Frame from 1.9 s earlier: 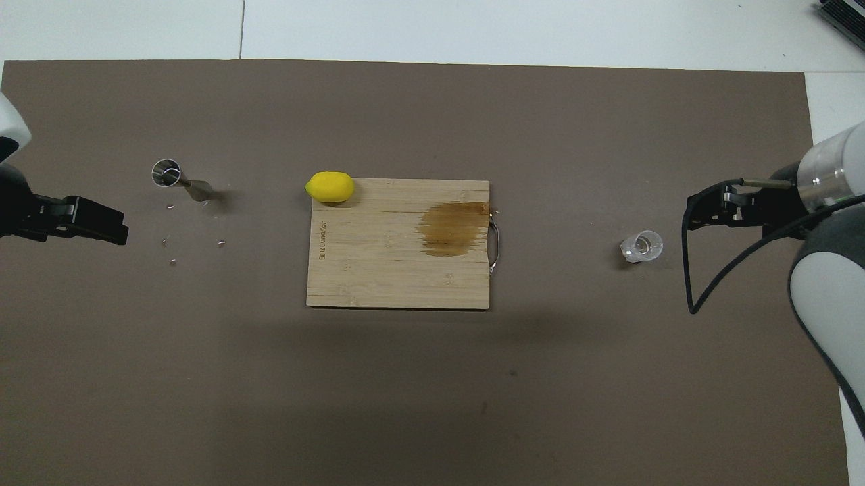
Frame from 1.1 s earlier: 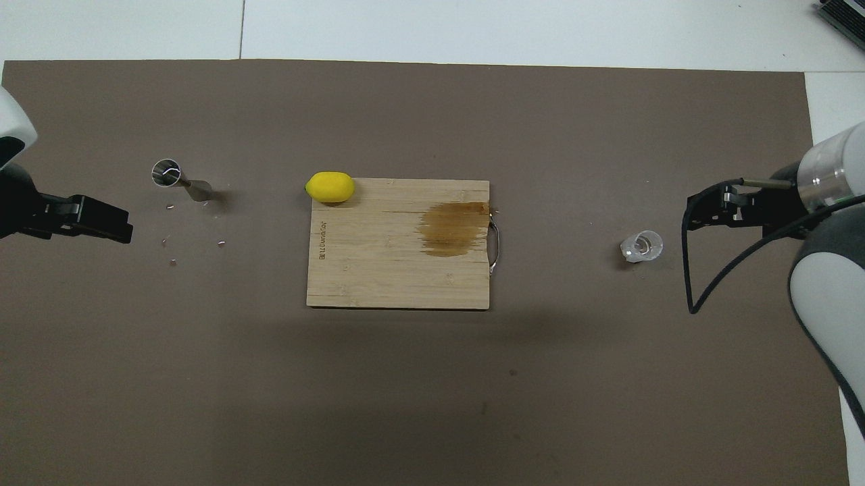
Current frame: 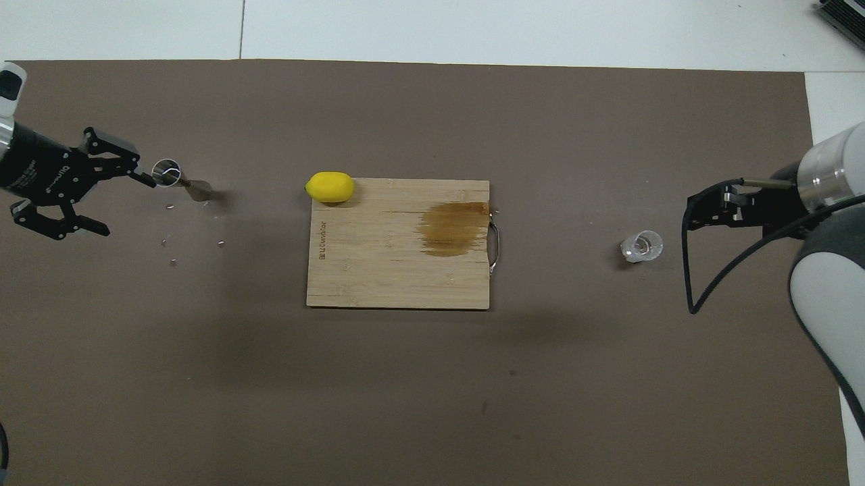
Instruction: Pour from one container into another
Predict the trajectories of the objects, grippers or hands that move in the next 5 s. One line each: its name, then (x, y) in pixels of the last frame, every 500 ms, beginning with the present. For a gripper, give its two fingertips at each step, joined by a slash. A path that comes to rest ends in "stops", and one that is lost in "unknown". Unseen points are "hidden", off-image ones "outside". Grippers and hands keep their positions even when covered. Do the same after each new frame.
metal jigger: (182, 181) (182, 181) (182, 181) (182, 181) (182, 181) (182, 181) (182, 181) (182, 181) (182, 181) (210, 185) (273, 175)
robot's left gripper: (149, 181)/(106, 227) (132, 156)/(125, 213) (125, 152)/(136, 203) (145, 155)/(162, 201) (154, 154)/(172, 200) (160, 154)/(177, 198) (163, 156)/(178, 195) (163, 157)/(177, 194) (170, 163)/(179, 187) (197, 165)/(203, 190) (259, 153)/(263, 181)

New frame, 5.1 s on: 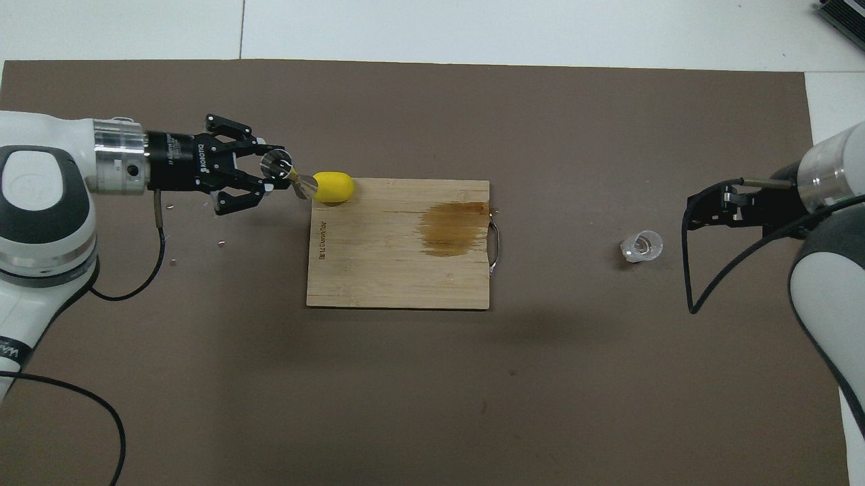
metal jigger: (288, 173) (392, 179) (443, 193) (450, 211) (455, 218) stops
robot's left gripper: (281, 152)/(286, 180) (395, 157)/(405, 184) (445, 175)/(459, 200) (447, 191)/(461, 215) (452, 201)/(466, 225) (453, 202)/(467, 225) (452, 200)/(473, 236) (455, 197)/(480, 243) (452, 183)/(468, 239) (370, 163)/(359, 224) (310, 151)/(281, 205)
robot's right gripper: (763, 232)/(692, 222) (763, 232)/(692, 222) (763, 232)/(692, 222) (767, 234)/(696, 224) (774, 240)/(705, 216) (762, 250)/(715, 199) (726, 244)/(705, 188) (703, 251)/(694, 199) (688, 266)/(681, 218) (666, 272)/(660, 226) (652, 280)/(646, 235)

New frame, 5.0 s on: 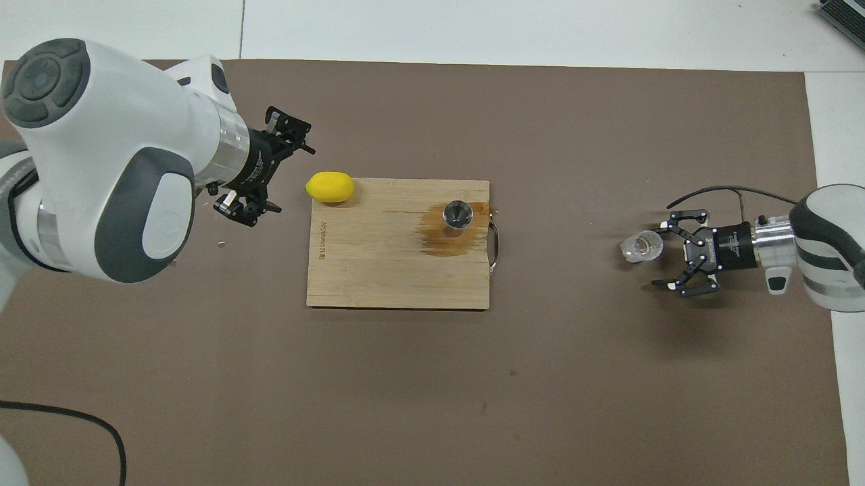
clear shot glass: (642, 247) (642, 247) (642, 252) (626, 234) (587, 215) (544, 200) (519, 193) (498, 183) (481, 192) (480, 201) (476, 209)
robot's left gripper: (306, 149)/(276, 203) (235, 141)/(187, 178) (150, 177)/(88, 187) (132, 236)/(60, 234) (130, 242)/(56, 238) (121, 247)/(45, 243) stops
robot's right gripper: (652, 280)/(646, 235) (638, 276)/(632, 231) (631, 266)/(629, 240) (622, 250)/(620, 224) (576, 230)/(576, 204) (538, 218)/(540, 191) (518, 210)/(520, 184) (499, 202)/(501, 174) (488, 210)/(487, 182) (492, 214)/(488, 186) (489, 216)/(483, 188)

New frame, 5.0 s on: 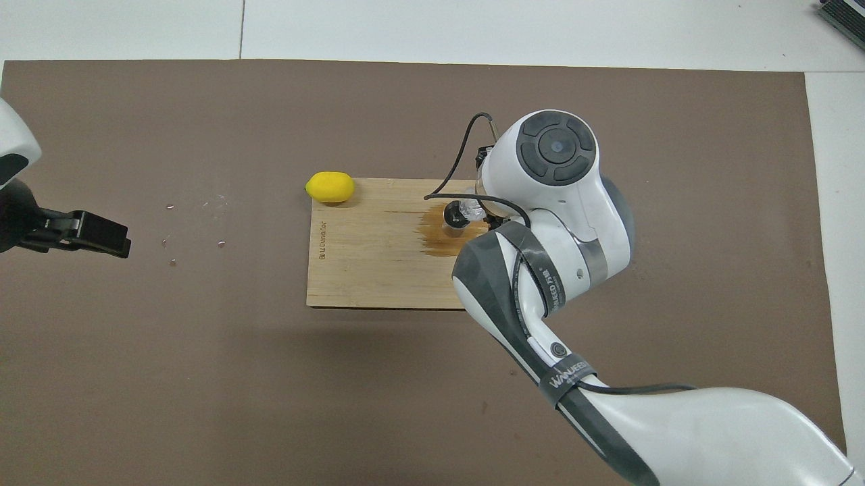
clear shot glass: (476, 209) (476, 212) hidden hidden hidden hidden hidden hidden (470, 211) (474, 204) (489, 190)

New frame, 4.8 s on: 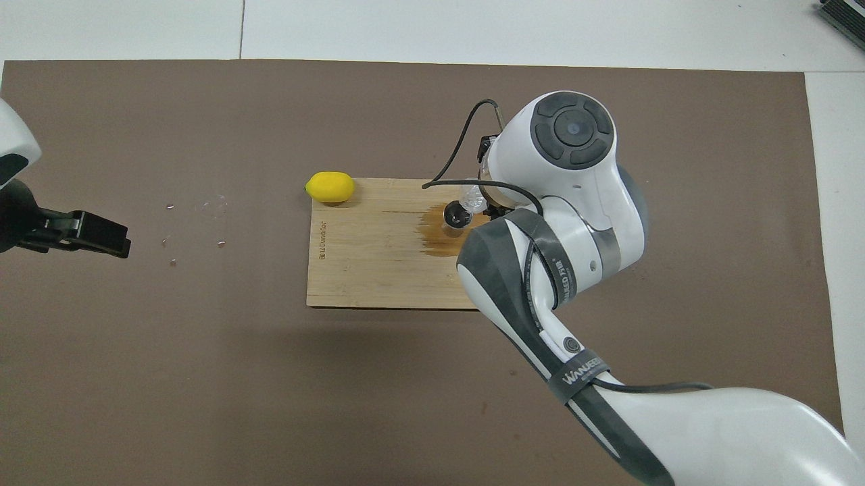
clear shot glass: (476, 200) (506, 180) (546, 195) (585, 212) (617, 233) (633, 247) stops
robot's right gripper: (489, 209)/(484, 180) (511, 199)/(510, 171) (542, 200)/(549, 176) (573, 229)/(580, 205) (605, 246)/(609, 222) (624, 261)/(627, 237) (632, 271)/(636, 226) (668, 280)/(660, 234) (706, 295)/(673, 260) (677, 279)/(629, 260) (726, 252)/(663, 237)

